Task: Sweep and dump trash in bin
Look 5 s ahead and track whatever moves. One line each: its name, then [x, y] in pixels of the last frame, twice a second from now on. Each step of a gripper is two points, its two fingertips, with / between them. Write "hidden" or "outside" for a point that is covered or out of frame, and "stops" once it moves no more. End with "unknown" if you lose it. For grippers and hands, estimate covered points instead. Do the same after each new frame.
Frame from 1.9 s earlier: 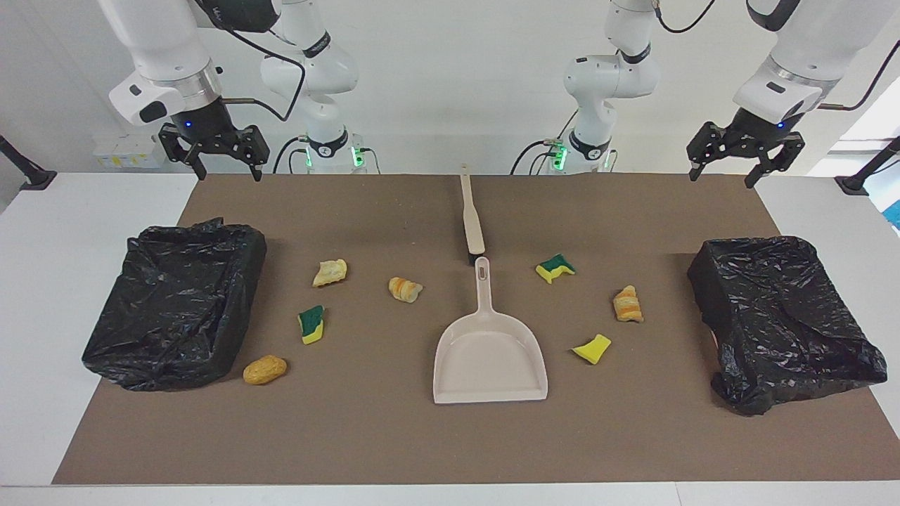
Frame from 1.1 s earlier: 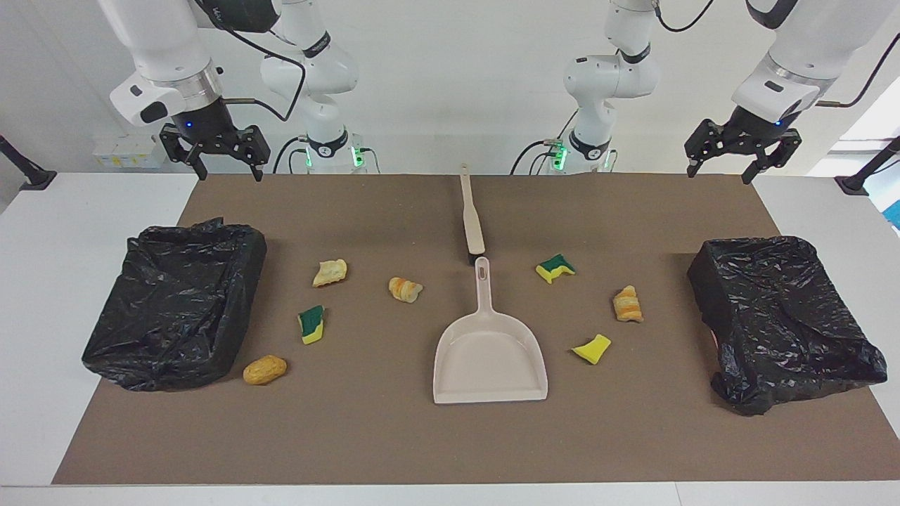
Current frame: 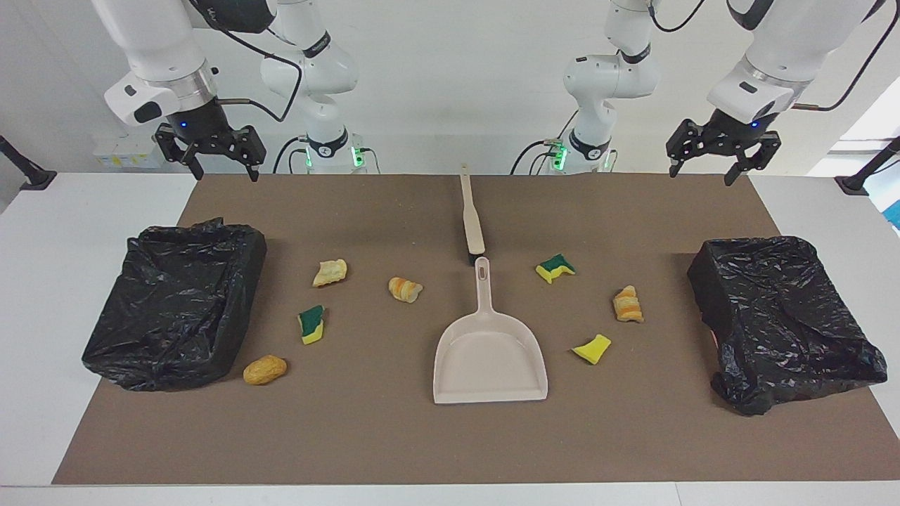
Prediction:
beige hand brush: [472, 221] [472, 221] [472, 221] [472, 221] [472, 221] [472, 221] [472, 221] [473, 222] [476, 227] [504, 237] [554, 257]
green and yellow sponge piece: [555, 267] [555, 267] [555, 267] [555, 267] [555, 267] [555, 267] [555, 267] [555, 267] [555, 267] [555, 267] [576, 273]
robot's left gripper: [640, 177]/[690, 184] [559, 178]/[604, 185] [502, 179]/[542, 185] [461, 190]/[497, 195] [455, 190]/[488, 194] [450, 184]/[482, 188] [451, 185]/[479, 187] [456, 187]/[473, 187] [464, 191]/[473, 191] [507, 198]/[517, 200] [559, 215]/[569, 218]
robot's right gripper: [204, 175]/[255, 177] [210, 170]/[259, 172] [213, 173]/[263, 174] [236, 191]/[285, 190] [259, 217]/[307, 215] [275, 218]/[323, 214] [311, 223]/[358, 217] [318, 225]/[364, 220] [336, 229]/[381, 224] [363, 250]/[407, 244] [416, 270]/[457, 267]

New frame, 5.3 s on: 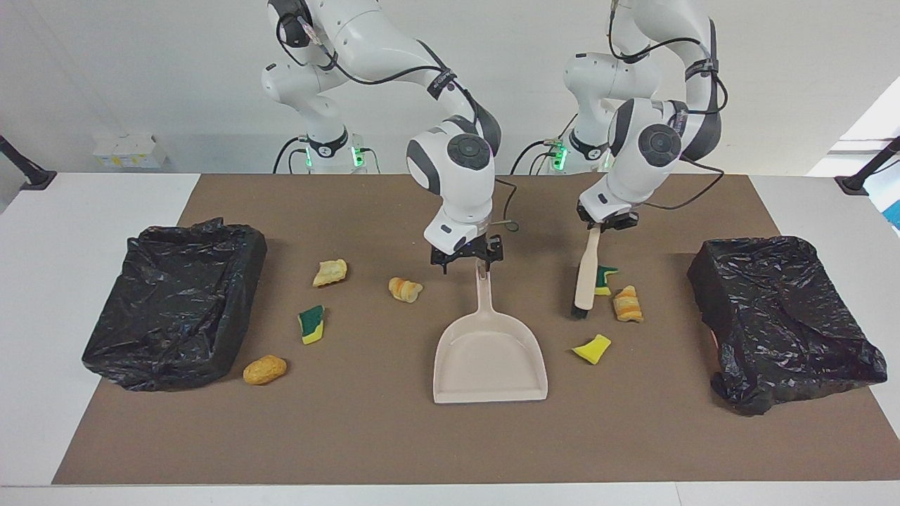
beige dustpan: [489, 350] [488, 350] [488, 350] [490, 349] [492, 349] [488, 332] [465, 307] [466, 293] [468, 284] [463, 281] [460, 278]
beige hand brush: [586, 271] [607, 302] [623, 333] [616, 347] [604, 358] [587, 336] [590, 297] [601, 273] [621, 263] [659, 274] [638, 273]
yellow sponge piece: [592, 349] [592, 349] [592, 349] [592, 348] [592, 347] [600, 338] [609, 317] [613, 303] [606, 305] [606, 305] [596, 308]
robot's left gripper: [591, 228]/[601, 231] [612, 242]/[623, 245] [612, 277]/[623, 278] [584, 306]/[593, 306] [555, 315]/[563, 312] [553, 295]/[560, 292] [564, 258]/[572, 255] [571, 231]/[581, 228] [592, 222]/[602, 219] [638, 235]/[648, 233] [625, 235]/[635, 234]
robot's right gripper: [447, 272]/[485, 270] [457, 280]/[492, 277] [466, 286]/[494, 283] [468, 286]/[490, 284] [471, 287]/[484, 285] [454, 270]/[466, 266] [410, 259]/[420, 251] [405, 261]/[412, 250] [409, 259]/[413, 248] [403, 263]/[406, 252] [395, 268]/[397, 257]

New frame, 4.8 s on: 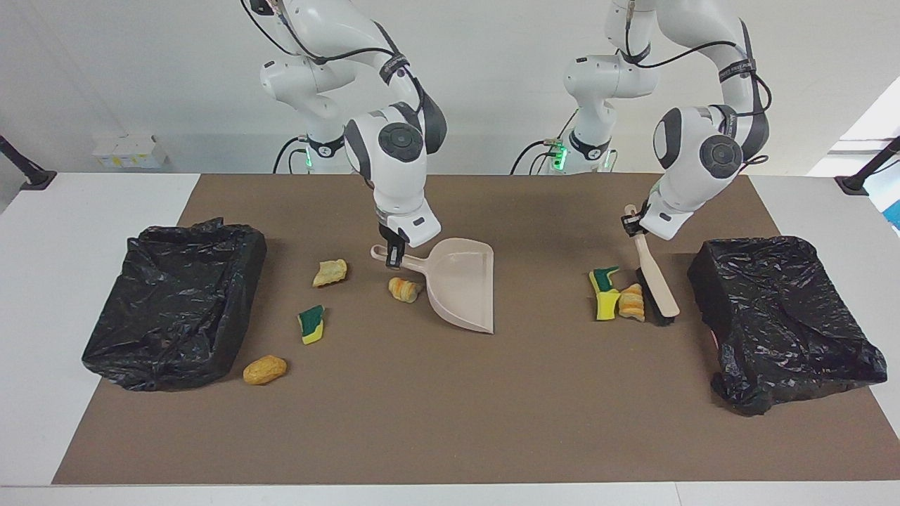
beige dustpan: [454, 280] [472, 275] [480, 273] [482, 273] [482, 273] [479, 273] [471, 274] [473, 275] [473, 278] [467, 283] [462, 288]
beige hand brush: [652, 273] [605, 275] [580, 275] [513, 254] [543, 284] [558, 300] [588, 325] [570, 308] [547, 286] [557, 269] [565, 254]
green and yellow sponge piece: [603, 281] [568, 278] [549, 277] [486, 253] [488, 252] [485, 252] [480, 253] [483, 253] [483, 255] [478, 260] [473, 264]
yellow sponge piece: [606, 305] [573, 315] [554, 319] [545, 324] [544, 325] [544, 325] [543, 324] [529, 317] [489, 298] [479, 304] [470, 309]
striped croissant piece: [631, 302] [587, 300] [561, 299] [481, 275] [478, 274] [475, 274] [469, 274] [470, 274] [470, 275] [464, 280] [458, 284]
robot's left gripper: [632, 234]/[641, 232] [598, 236]/[608, 236] [537, 229]/[547, 230] [506, 212]/[516, 214] [544, 238]/[554, 241] [592, 276]/[602, 280] [608, 284]/[618, 290] [582, 259]/[591, 265] [552, 229]/[562, 235] [561, 217]/[573, 218] [542, 201]/[552, 201]
robot's right gripper: [396, 268]/[398, 257] [411, 266]/[412, 255] [423, 266]/[424, 256] [425, 268]/[425, 258] [424, 267]/[425, 257] [413, 262]/[415, 252] [413, 261]/[416, 250] [415, 260]/[418, 250] [418, 263]/[422, 253] [413, 266]/[417, 255] [373, 263]/[377, 252]

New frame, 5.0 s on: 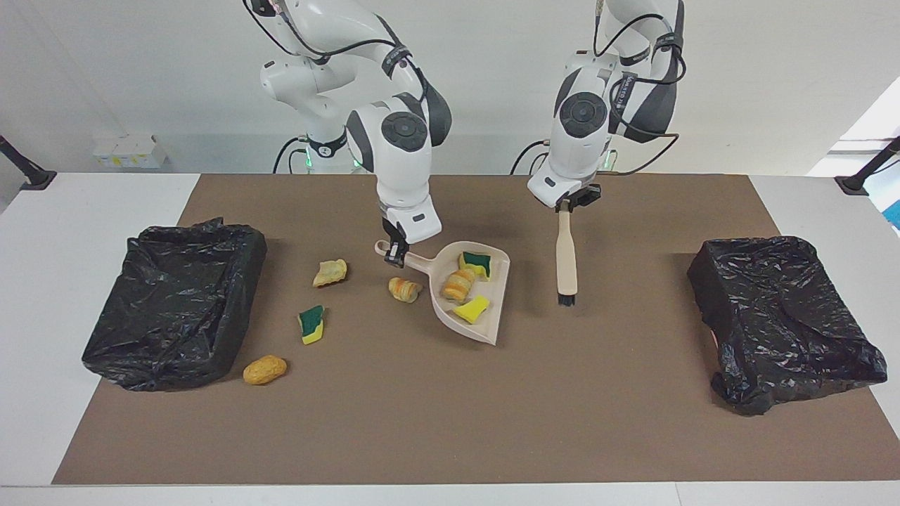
beige dustpan: [463, 288] [422, 277] [325, 276] [239, 257] [171, 257] [118, 262] [107, 262] [114, 252] [170, 256] [236, 278] [293, 289]
beige hand brush: [565, 254] [539, 236] [511, 211] [505, 208] stops
green and yellow sponge piece: [474, 264] [436, 253] [350, 250] [265, 234] [202, 239] [167, 253] [201, 253] [201, 251] hidden [201, 250] [201, 250]
yellow sponge piece: [471, 309] [436, 298] [337, 298] [249, 279] [190, 283] [161, 300] [161, 309] [155, 314] stops
striped croissant piece: [458, 284] [420, 273] [323, 271] [237, 254] [181, 257] [154, 273] [198, 282] [192, 285] hidden [191, 285] [191, 285]
robot's left gripper: [543, 202]/[553, 201] [513, 184]/[522, 184] [500, 173]/[510, 173] [495, 173]/[504, 173] [493, 172]/[502, 172] [492, 172]/[504, 172] [490, 187]/[523, 190] [526, 218]/[566, 223] [592, 207]/[639, 213] [655, 175]/[708, 180] [667, 180]/[720, 185]
robot's right gripper: [375, 263]/[379, 252] [304, 264]/[308, 251] [241, 264]/[247, 251] [157, 250]/[164, 237] [68, 238]/[76, 225] [13, 230]/[22, 217] [1, 231]/[8, 216] [2, 211]/[10, 197] [89, 224]/[98, 211] [169, 224]/[183, 216] [268, 222]/[283, 216]

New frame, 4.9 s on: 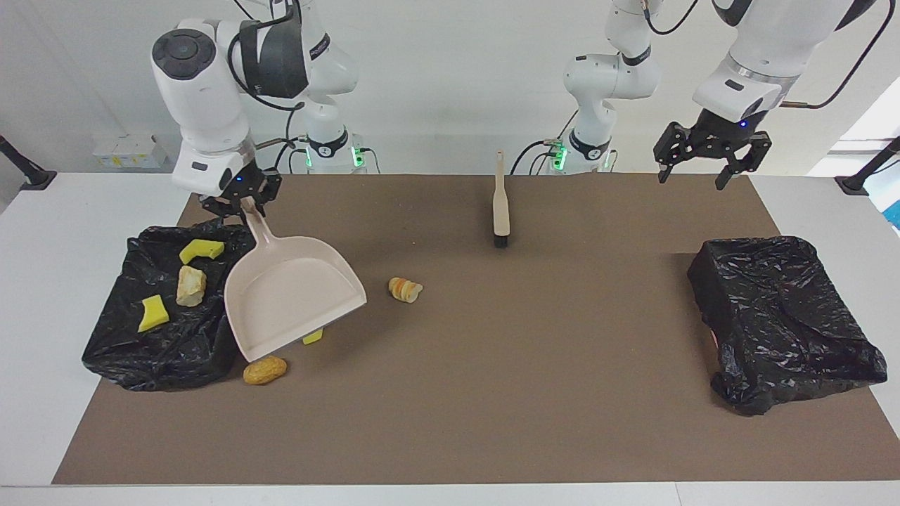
beige dustpan: [287, 288] [326, 295] [440, 310] [469, 335] stops
robot's left gripper: [665, 180]/[718, 185] [676, 174]/[728, 178] [680, 174]/[733, 178] [680, 174]/[733, 178] [680, 174]/[733, 178] [680, 174]/[733, 178] [679, 172]/[731, 177] [621, 187]/[671, 196] [518, 231]/[562, 241] [465, 267]/[504, 275] [457, 272]/[496, 281]
robot's right gripper: [250, 221]/[265, 215] [359, 232]/[374, 230] [434, 244]/[447, 243] [462, 275]/[475, 275] [453, 278]/[489, 277] [455, 237]/[496, 235] [469, 202]/[507, 202] [484, 184]/[518, 185] [481, 181]/[512, 184] [487, 177]/[511, 180] [487, 172]/[508, 174]

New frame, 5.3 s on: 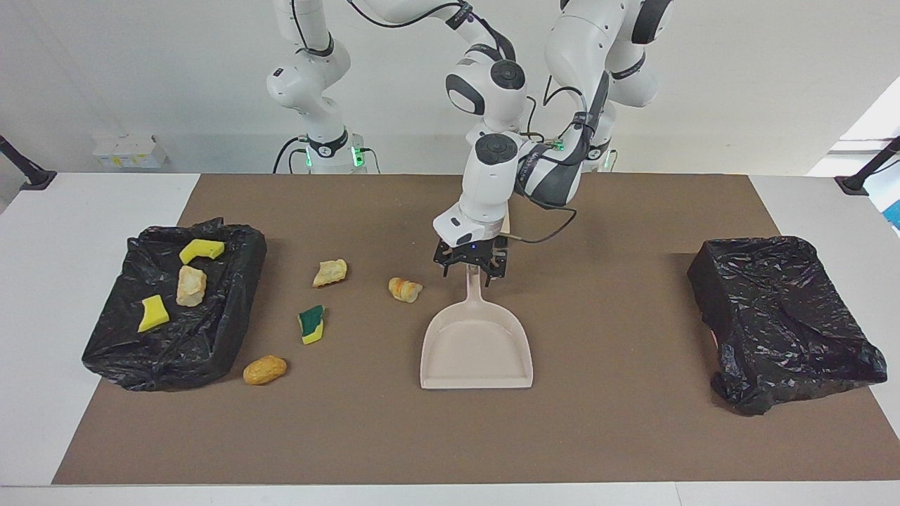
beige dustpan: [475, 339] [475, 339] [473, 340] [485, 338] [495, 320] [492, 297] [484, 287] [480, 284] [480, 283] stops
beige hand brush: [501, 207] hidden hidden [415, 202] [352, 237] [269, 289] [237, 329] [244, 340] [252, 341] [314, 330] [387, 311]
oval brown bread roll: [264, 370] [264, 370] [264, 370] [264, 370] [264, 370] [264, 370] [264, 370] [265, 369] [268, 368] [328, 351] [402, 326]
green and yellow sponge piece: [311, 325] [311, 325] [311, 325] [311, 325] [311, 325] [311, 325] [311, 325] [311, 325] [311, 325] [329, 315] [367, 295]
robot's left gripper: [447, 275]/[484, 284] [457, 276]/[488, 282] [470, 281]/[484, 283] [508, 277]/[521, 283] [539, 270]/[549, 279] [544, 261]/[551, 271] [534, 251]/[540, 262] [529, 249]/[535, 259] stops
robot's right gripper: [488, 172]/[507, 173] [489, 167]/[498, 168] [471, 158]/[480, 160] [424, 159]/[433, 163] [363, 191]/[373, 195] [278, 240]/[289, 243] [240, 277]/[252, 280] [247, 290]/[259, 292] [263, 291]/[275, 291] [315, 283]/[326, 281] [378, 262]/[388, 258]

